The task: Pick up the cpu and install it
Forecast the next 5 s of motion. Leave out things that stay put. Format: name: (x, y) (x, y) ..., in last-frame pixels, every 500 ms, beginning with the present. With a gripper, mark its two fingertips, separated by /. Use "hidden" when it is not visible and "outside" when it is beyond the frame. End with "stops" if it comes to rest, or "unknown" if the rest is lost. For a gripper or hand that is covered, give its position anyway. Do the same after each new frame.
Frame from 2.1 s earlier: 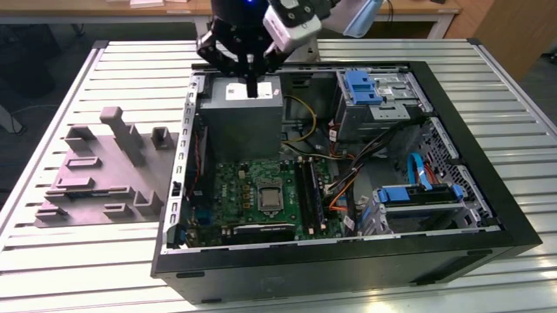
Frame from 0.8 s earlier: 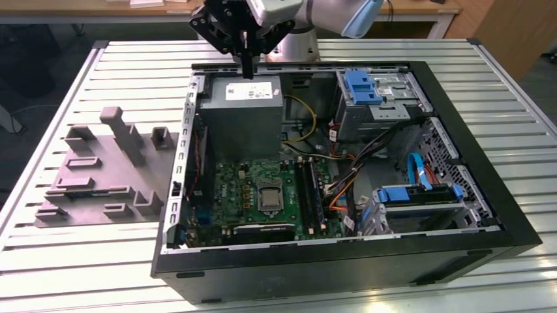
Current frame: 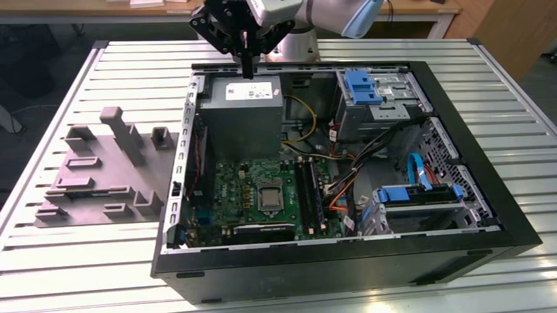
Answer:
gripper: (250, 77)/(249, 77) (250, 78)/(249, 78) (250, 82)/(249, 82) (250, 91)/(250, 91) (250, 95)/(250, 95) (250, 99)/(250, 99) (252, 103)/(252, 103) (256, 105)/(255, 105) stops

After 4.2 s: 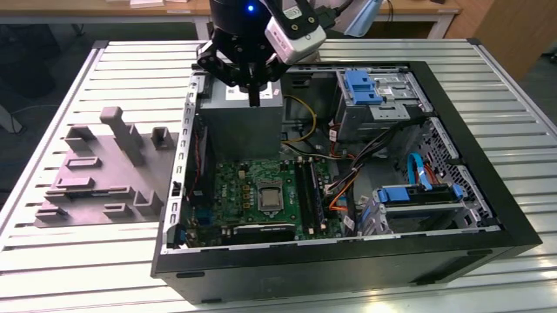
gripper: (256, 105)/(256, 105) (256, 105)/(256, 105) (256, 105)/(255, 105) (255, 106)/(255, 106) (256, 108)/(255, 108) (256, 110)/(255, 110) (258, 111)/(257, 111) (260, 112)/(259, 112) (260, 114)/(259, 114) (260, 119)/(260, 120) (263, 125)/(262, 125)

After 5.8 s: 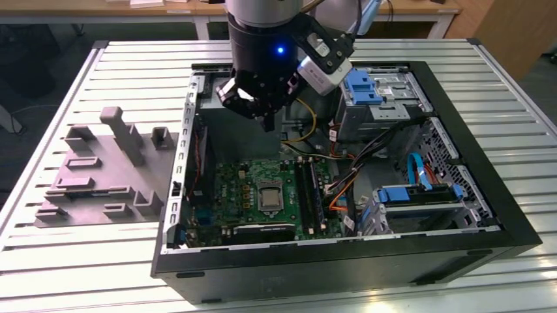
gripper: (270, 130)/(269, 130) (270, 130)/(270, 130) (270, 130)/(270, 131) (270, 130)/(270, 131) (271, 132)/(270, 132) (275, 135)/(275, 135) (287, 137)/(286, 138) (294, 139)/(294, 139) (298, 141)/(297, 141) (297, 145)/(297, 145) (297, 147)/(297, 147)

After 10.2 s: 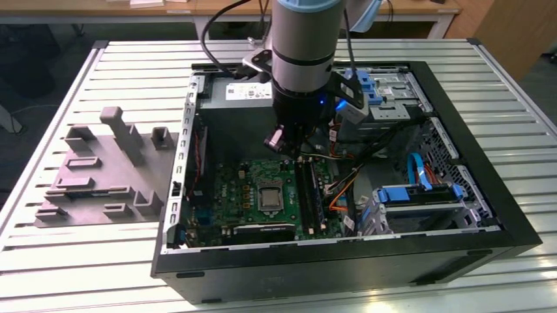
gripper: (296, 158)/(296, 158) (296, 158)/(295, 159) (295, 159)/(295, 159) (296, 161)/(295, 161) (295, 161)/(295, 161) (296, 164)/(295, 164) (296, 167)/(295, 167) (295, 167)/(295, 168) (295, 168)/(295, 169) stops

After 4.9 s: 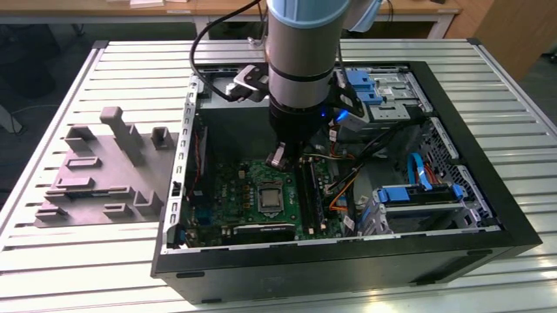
gripper: (294, 172)/(294, 172) (294, 173)/(294, 173) (291, 175)/(291, 175) (290, 176)/(290, 176) (290, 176)/(290, 176) (289, 174)/(289, 174) (289, 174)/(289, 174) (290, 174)/(290, 174) (290, 176)/(290, 177) (291, 179)/(291, 179) (291, 183)/(291, 183)

